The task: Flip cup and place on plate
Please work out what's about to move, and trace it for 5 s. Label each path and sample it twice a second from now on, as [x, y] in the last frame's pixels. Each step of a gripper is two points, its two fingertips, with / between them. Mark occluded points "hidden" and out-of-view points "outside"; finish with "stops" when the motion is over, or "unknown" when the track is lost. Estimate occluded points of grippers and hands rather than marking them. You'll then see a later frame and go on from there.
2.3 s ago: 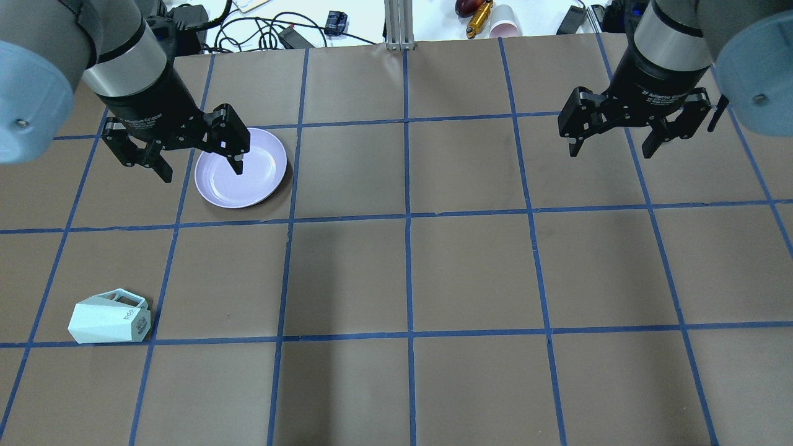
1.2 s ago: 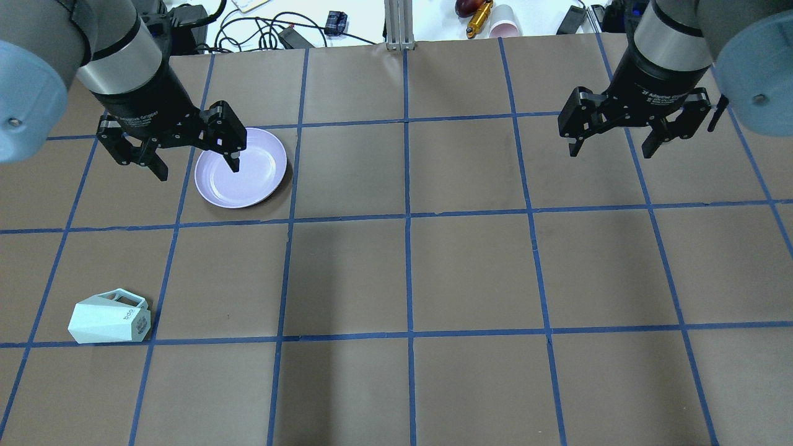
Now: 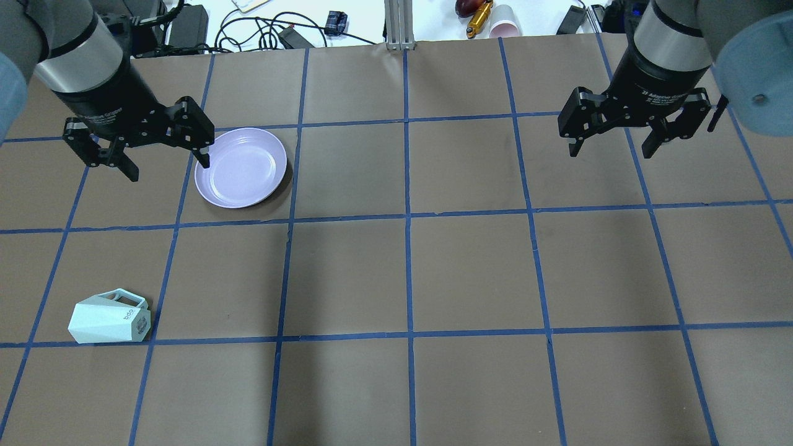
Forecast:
robot's left gripper: [141, 176]/[205, 163] [83, 174]/[147, 158] [35, 185]/[93, 166] outside/[34, 198] outside/[18, 234] [6, 274]/[30, 263] [48, 295]/[63, 285] [71, 309]/[83, 298] [81, 323]/[91, 310] [94, 330]/[104, 316] [104, 329]/[109, 321]

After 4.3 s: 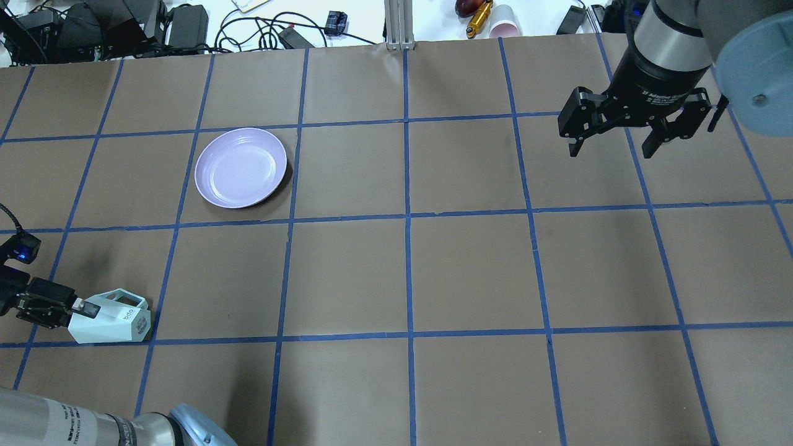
mint faceted cup: [110, 318] [110, 318] [108, 318] [84, 306] [75, 268] [85, 209] [128, 160] [175, 140] [204, 143] [218, 149] [223, 151]
robot's left gripper: [88, 327]/[98, 313] [98, 330]/[106, 317] [102, 326]/[106, 321] [80, 299]/[81, 297] [75, 260]/[76, 258] [88, 195]/[90, 194] [140, 149]/[143, 149] [192, 134]/[194, 134] [221, 144]/[223, 144] [233, 150]/[235, 150] [237, 154]/[239, 154]

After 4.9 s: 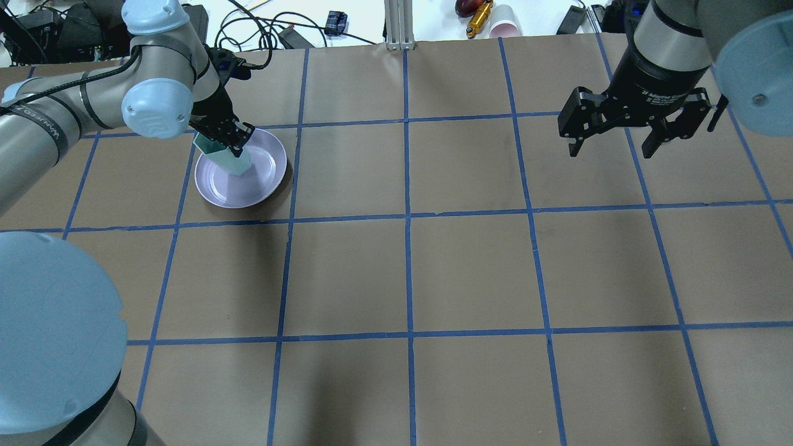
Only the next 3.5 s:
robot's left gripper: [236, 153]/[239, 153] [226, 150]/[248, 156] [205, 136]/[246, 146] [196, 130]/[243, 133] [187, 131]/[239, 128] [166, 135]/[225, 129] [184, 139]/[244, 133] [183, 144]/[244, 139]

